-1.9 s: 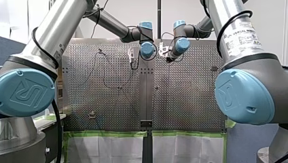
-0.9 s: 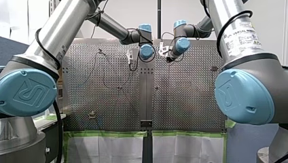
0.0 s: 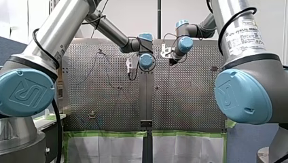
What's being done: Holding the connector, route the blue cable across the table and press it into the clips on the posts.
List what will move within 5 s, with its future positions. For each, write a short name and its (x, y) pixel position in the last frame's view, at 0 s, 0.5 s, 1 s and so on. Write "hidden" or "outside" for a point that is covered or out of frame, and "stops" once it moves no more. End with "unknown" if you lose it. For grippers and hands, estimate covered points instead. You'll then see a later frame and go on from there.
blue cable with connector: (117, 74) (118, 75) (120, 79) (122, 81) (124, 82) (125, 83) (126, 83) (127, 83) stops
robot's left gripper: (146, 64) (148, 76) (148, 87) (152, 92) (151, 86) (149, 87) (148, 90) (147, 92) (149, 86) (152, 85) (160, 84)
robot's right gripper: (171, 62) (171, 69) (172, 85) (175, 85) (178, 85) (181, 86) (184, 85) (186, 84) (186, 84) (188, 84) (189, 85)

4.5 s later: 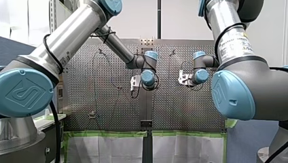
robot's left gripper: (152, 85) (160, 84) (171, 91) (169, 96) (172, 100) (174, 88) (170, 90) (167, 89) (168, 89) (169, 88) (170, 79)
robot's right gripper: (188, 84) (189, 85) (191, 85) (191, 85) (191, 85) (191, 85) (192, 85) (192, 85) (191, 85) (191, 85) (191, 75)

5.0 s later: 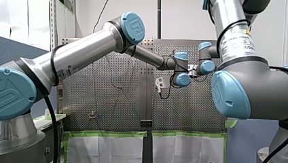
robot's left gripper: (170, 79) (170, 66) (168, 53) (165, 57) (169, 57) (172, 57) (170, 55) (165, 56) (165, 57) stops
robot's right gripper: (191, 75) (189, 64) (190, 55) (190, 51) (190, 52) (189, 49) (188, 48) (189, 47) (190, 49) stops

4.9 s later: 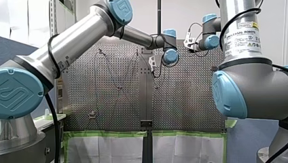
robot's left gripper: (166, 60) (168, 52) (166, 48) (165, 44) (160, 40) (158, 62) (154, 72) (151, 78) (147, 84) (137, 89) (125, 93)

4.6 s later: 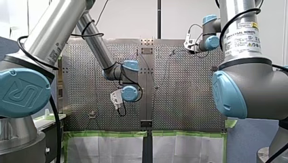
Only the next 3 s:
robot's left gripper: (134, 90) (124, 94) (120, 98) stops

